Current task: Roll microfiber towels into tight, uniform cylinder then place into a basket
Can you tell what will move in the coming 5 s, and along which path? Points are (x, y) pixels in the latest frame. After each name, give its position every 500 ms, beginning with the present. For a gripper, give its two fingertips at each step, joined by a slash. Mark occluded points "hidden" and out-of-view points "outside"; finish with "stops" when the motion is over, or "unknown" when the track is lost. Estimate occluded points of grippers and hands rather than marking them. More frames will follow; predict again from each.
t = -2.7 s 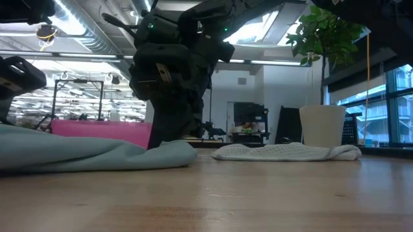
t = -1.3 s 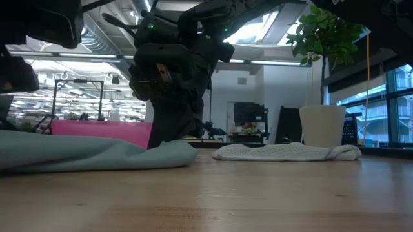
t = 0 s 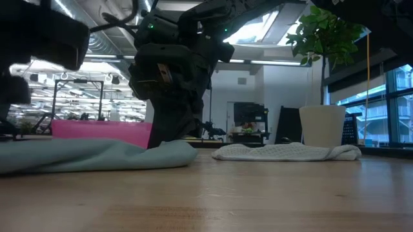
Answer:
gray towel with teal trim: (85, 155) (87, 153) (88, 150) (90, 147) (92, 146) stops
robot's left gripper: outside outside outside (35, 127)/(35, 127) (43, 141)/(43, 141) (41, 150)/(41, 150) (40, 150)/(40, 150) (39, 151)/(39, 151) (37, 151)/(37, 151) (36, 151)/(36, 151) (32, 152)/(32, 152)
robot's right gripper: (150, 152)/(151, 152) (150, 152)/(150, 152) (151, 152)/(151, 152) (150, 152)/(150, 152) (149, 152)/(149, 152) (154, 139)/(154, 139) (156, 131)/(158, 134) (162, 105)/(164, 112) (176, 100)/(174, 103) (209, 89)/(205, 92) (225, 60)/(222, 63)

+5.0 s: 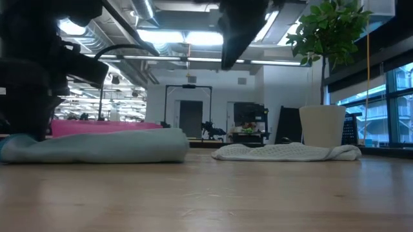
robot's left gripper: (32, 152)/(32, 152) (31, 152)/(31, 152) (27, 152)/(27, 152) (29, 153)/(29, 153) (31, 152)/(29, 153) (36, 129)/(28, 129) (82, 106)/(74, 95) (116, 129)/(101, 124) (107, 160)/(91, 170) (107, 163)/(90, 177) (105, 165)/(94, 174)
robot's right gripper: (225, 60)/(222, 63) (240, 26)/(236, 33) (248, 39)/(242, 45) (247, 39)/(242, 45) (247, 40)/(242, 45) (247, 39)/(242, 45) (247, 39)/(242, 45) (245, 38)/(240, 44) stops

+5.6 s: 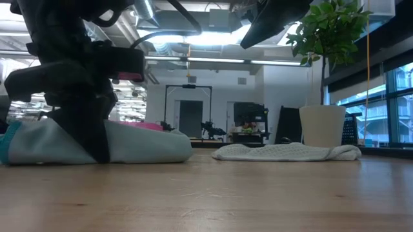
gray towel with teal trim: (96, 142) (101, 112) (115, 92) (124, 88) (123, 108) (119, 123) (119, 128) (119, 129) stops
robot's left gripper: (98, 169)/(98, 170) (117, 114)/(117, 114) (129, 78)/(130, 78) (122, 93)/(122, 93) (124, 114)/(124, 115) (121, 131)/(121, 131) (126, 134)/(125, 135) stops
robot's right gripper: (245, 37)/(240, 43) (244, 36)/(239, 42) (242, 35)/(237, 41) (225, 19)/(222, 26) (207, 28)/(208, 32) (203, 35)/(205, 38) (205, 41)/(207, 43) stops

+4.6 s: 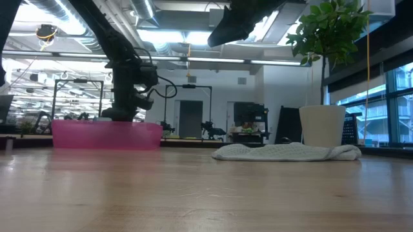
robot's left gripper: (127, 133)/(124, 135) (127, 133)/(125, 135) (127, 133)/(125, 135) (127, 133)/(125, 135) (129, 130)/(123, 135) (133, 115)/(127, 120) (129, 122)/(125, 122) (129, 123)/(129, 122) (136, 120)/(138, 124) (134, 129)/(134, 130) (131, 133)/(131, 133)

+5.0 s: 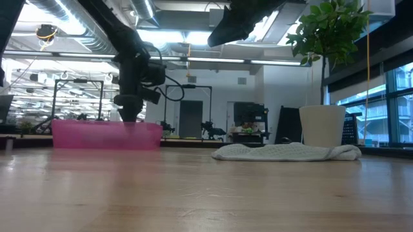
robot's left gripper: (131, 133)/(131, 133) (114, 137)/(114, 137) (118, 135)/(118, 135) (113, 129)/(113, 129) (101, 133)/(101, 133) (108, 133)/(108, 133) (110, 128)/(110, 128) (123, 119)/(123, 119) (100, 135)/(100, 135) (107, 135)/(107, 135) (107, 141)/(107, 141)

